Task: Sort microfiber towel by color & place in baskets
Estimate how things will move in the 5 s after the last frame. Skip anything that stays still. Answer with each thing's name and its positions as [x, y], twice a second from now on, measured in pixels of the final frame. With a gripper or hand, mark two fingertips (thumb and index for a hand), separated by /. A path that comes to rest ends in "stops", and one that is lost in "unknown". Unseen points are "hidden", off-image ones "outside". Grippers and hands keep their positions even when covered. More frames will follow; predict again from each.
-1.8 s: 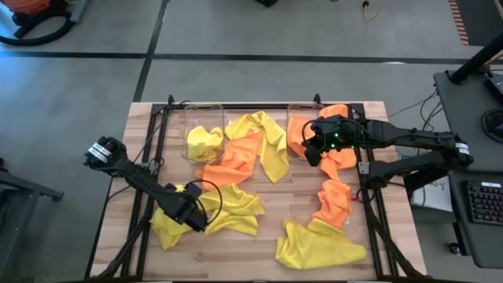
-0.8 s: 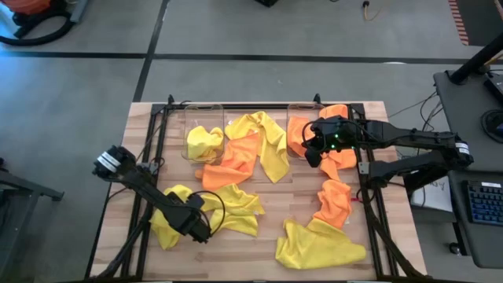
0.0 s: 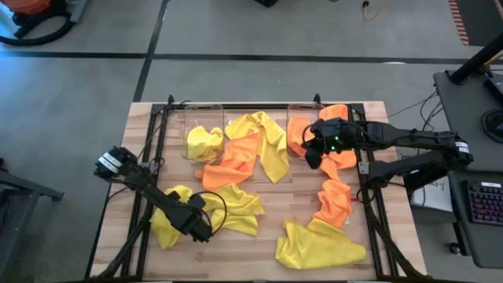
yellow microfiber towel: [178, 215] [182, 215] [182, 211] [194, 194] [209, 166] [206, 125] [205, 103] [209, 111] [212, 118] stops
robot's left gripper: [184, 214]/[185, 214] [188, 212]/[188, 212] [179, 206]/[179, 206] [195, 190]/[195, 190] [194, 148]/[194, 148] [194, 100]/[194, 100] [200, 84]/[200, 84] [201, 99]/[201, 99] [199, 115]/[199, 115] [198, 115]/[198, 115] [207, 113]/[207, 113]
robot's right gripper: [302, 146]/[302, 146] [302, 146]/[302, 146] [302, 146]/[302, 146] [302, 146]/[302, 146] [302, 146]/[302, 146] [301, 145]/[301, 145] [302, 143]/[302, 143] [302, 142]/[302, 142] [296, 143]/[296, 142] [292, 141]/[292, 141] [291, 141]/[291, 141]

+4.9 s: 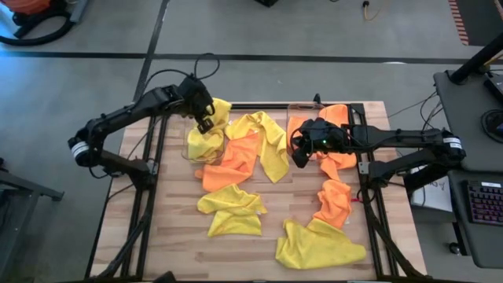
robot's left gripper: [208, 113]/[208, 113] [202, 122]/[202, 122] [196, 118]/[197, 120] [186, 114]/[192, 124] [211, 101]/[213, 104] [212, 107]/[212, 107] [206, 117]/[206, 117] [204, 123]/[204, 123] [209, 108]/[209, 108] [218, 99]/[218, 99] [213, 107]/[213, 107]

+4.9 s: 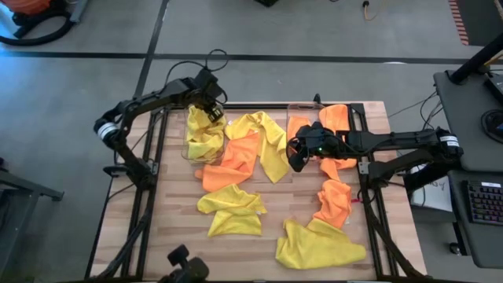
orange microfiber towel: [334, 204] [334, 204] [334, 204] [334, 204] [334, 204] [334, 204] [334, 204] [334, 204] [334, 204] [332, 202] [326, 195]
robot's left gripper: [213, 107]/[213, 107] [207, 119]/[207, 119] [209, 123]/[209, 123] [209, 121]/[210, 122] [202, 108]/[207, 114] [202, 102]/[208, 108] [219, 130]/[222, 140] [222, 149]/[223, 159] [222, 155]/[223, 164] stops
robot's right gripper: [289, 144]/[289, 144] [289, 144]/[289, 144] [289, 144]/[289, 144] [289, 144]/[289, 144] [288, 144]/[288, 144] [290, 165]/[290, 165] [313, 189]/[313, 189] [329, 195]/[331, 193] [326, 204]/[334, 197] [332, 200]/[332, 200] [327, 183]/[328, 183]

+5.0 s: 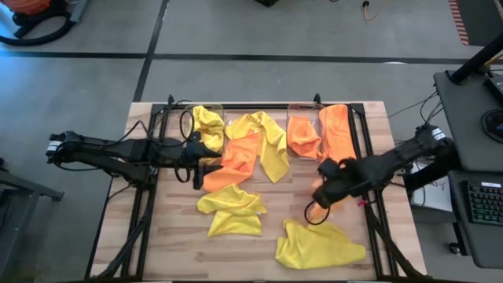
orange microfiber towel: [326, 195] [307, 147] [311, 115] [305, 122] [303, 128] [303, 130] [303, 134] stops
robot's right gripper: [327, 183]/[328, 183] [318, 130]/[318, 130] [327, 102]/[327, 102] [316, 107]/[316, 107] [316, 109]/[316, 109] [317, 113]/[317, 113] [305, 124]/[305, 124] [301, 129]/[301, 129] [305, 132]/[305, 132] [302, 131]/[307, 128] [298, 124]/[307, 118]

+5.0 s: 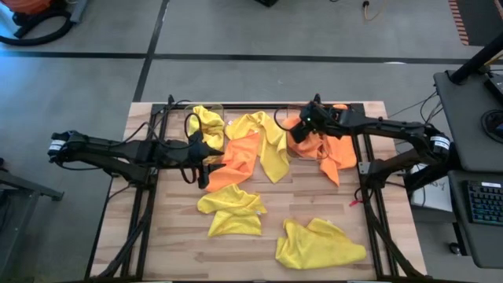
robot's right gripper: [298, 124]/[307, 118] [296, 137]/[303, 131] [299, 131]/[308, 125] [293, 124]/[302, 118] [282, 131]/[290, 124] [285, 126]/[287, 125] [288, 124]/[288, 124] [300, 121]/[300, 121] [297, 126]/[297, 126] [296, 125]/[296, 125] [297, 124]/[302, 122]

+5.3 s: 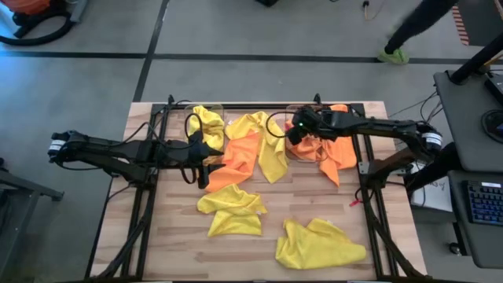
hand on the right: outside outside outside outside outside outside outside outside [402, 15]/[398, 22] [397, 22]/[394, 29] [388, 35]/[386, 41]
robot's left gripper: [224, 155]/[225, 164] [224, 155]/[225, 164] [224, 155]/[226, 164] [224, 155]/[225, 164] [227, 183]/[225, 193] [234, 202]/[231, 211] [237, 207]/[236, 217] [238, 206]/[237, 217] [237, 201]/[237, 212] [236, 209]/[236, 209] [238, 209]/[238, 210]
robot's right gripper: [299, 124]/[304, 120] [299, 121]/[299, 120] [301, 129]/[301, 129] [300, 124]/[300, 124] [304, 125]/[308, 123] [297, 152]/[302, 147] [299, 192]/[302, 185] [299, 194]/[302, 186] [295, 193]/[298, 185] stops

